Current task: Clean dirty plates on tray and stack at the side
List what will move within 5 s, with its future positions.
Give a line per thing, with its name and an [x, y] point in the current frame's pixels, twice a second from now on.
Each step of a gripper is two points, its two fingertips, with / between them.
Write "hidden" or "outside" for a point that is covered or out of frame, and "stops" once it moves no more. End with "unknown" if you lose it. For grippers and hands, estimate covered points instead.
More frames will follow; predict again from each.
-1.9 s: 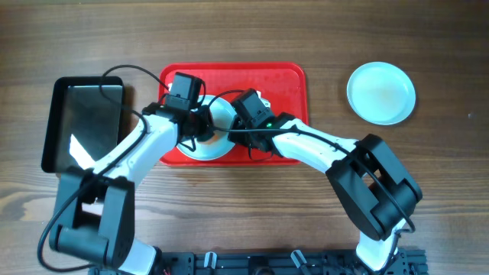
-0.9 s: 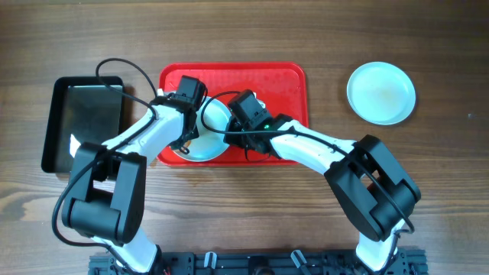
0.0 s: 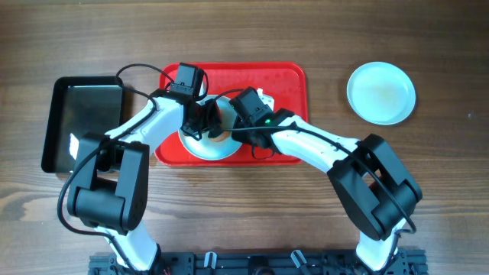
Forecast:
light blue plate: [210, 128] [214, 127] [217, 126] [221, 125] [224, 124] [227, 124] [249, 96] [271, 68] [264, 80] [238, 113] [228, 124]
green and orange sponge: [217, 131] [222, 133] [227, 135] [227, 135] [204, 131] [181, 127] [184, 129] [187, 132] [189, 134] [199, 132] [207, 135]
robot's left gripper: [217, 123]/[217, 123] [191, 129]/[191, 129] [203, 109]/[203, 109] [233, 127]/[233, 127] [187, 128]/[187, 128] [177, 116]/[177, 116] [187, 123]/[187, 123] [187, 123]/[187, 123] [187, 123]/[187, 123] [195, 118]/[196, 118] [215, 134]/[215, 134]
robot's right gripper: [246, 131]/[246, 131] [251, 130]/[251, 130] [254, 128]/[254, 128] [254, 128]/[255, 128] [248, 130]/[248, 130] [263, 126]/[263, 126] [297, 63]/[298, 63] [283, 40]/[283, 39] [280, 55]/[280, 55] [267, 115]/[267, 115] [261, 121]/[262, 121]

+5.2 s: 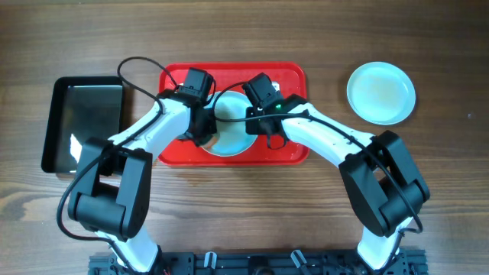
light blue plate: [228, 124] [230, 124] [232, 124] [233, 125] [245, 114] [271, 74] [282, 68] [275, 86] [287, 92] [330, 92] [373, 92]
green and orange sponge: [206, 138] [202, 138] [197, 137] [195, 137] [196, 137] [197, 136] [197, 136] [197, 136] [202, 134] stops
robot's left gripper: [205, 132]/[205, 132] [172, 106]/[172, 106] [186, 122]/[186, 122] [193, 127]/[193, 127] [193, 127]/[193, 127] [194, 125]/[194, 125] [194, 125]/[194, 125] [194, 125]/[194, 125] [200, 123]/[200, 123] stops
robot's right gripper: [260, 122]/[260, 122] [257, 124]/[257, 124] [275, 85]/[275, 85] [255, 108]/[266, 106] [266, 114]/[266, 114] [307, 62]/[307, 62] [302, 57]/[302, 57] [292, 77]/[292, 77] [327, 81]/[328, 81] [427, 91]/[428, 91] [418, 95]/[421, 98]

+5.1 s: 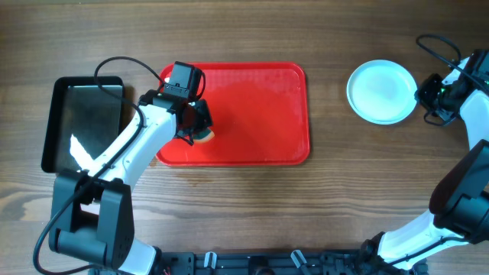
green and orange sponge: [202, 134] [151, 129] [99, 125] [93, 148] [90, 146] [87, 144] [87, 144] [87, 144] [87, 144] [87, 144] hidden
robot's left gripper: [200, 123]/[200, 123] [196, 112]/[196, 112] [88, 119]/[92, 115] [106, 126]/[119, 108] [147, 130]/[168, 102] [147, 130]/[168, 102] [147, 130]/[168, 102] [147, 130]/[168, 102] [147, 130]/[168, 102] [147, 130]/[168, 102] [140, 142]/[163, 113]
robot's right gripper: [417, 95]/[422, 99] [403, 73]/[410, 80] [368, 85]/[371, 86] [344, 98]/[353, 99] [349, 210]/[392, 195] [362, 203]/[410, 194] [331, 163]/[368, 143] [333, 147]/[369, 138] [347, 141]/[388, 138] stops

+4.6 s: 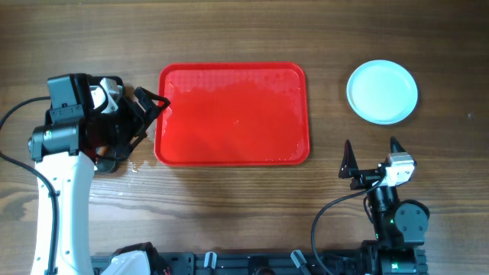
robot's left gripper: [147, 130]/[168, 102] [141, 147]/[166, 120] [158, 168]/[184, 156] [145, 146]/[177, 147] [134, 145]/[172, 146] [134, 143]/[175, 148] [122, 145]/[165, 146] [115, 147]/[157, 144] stops

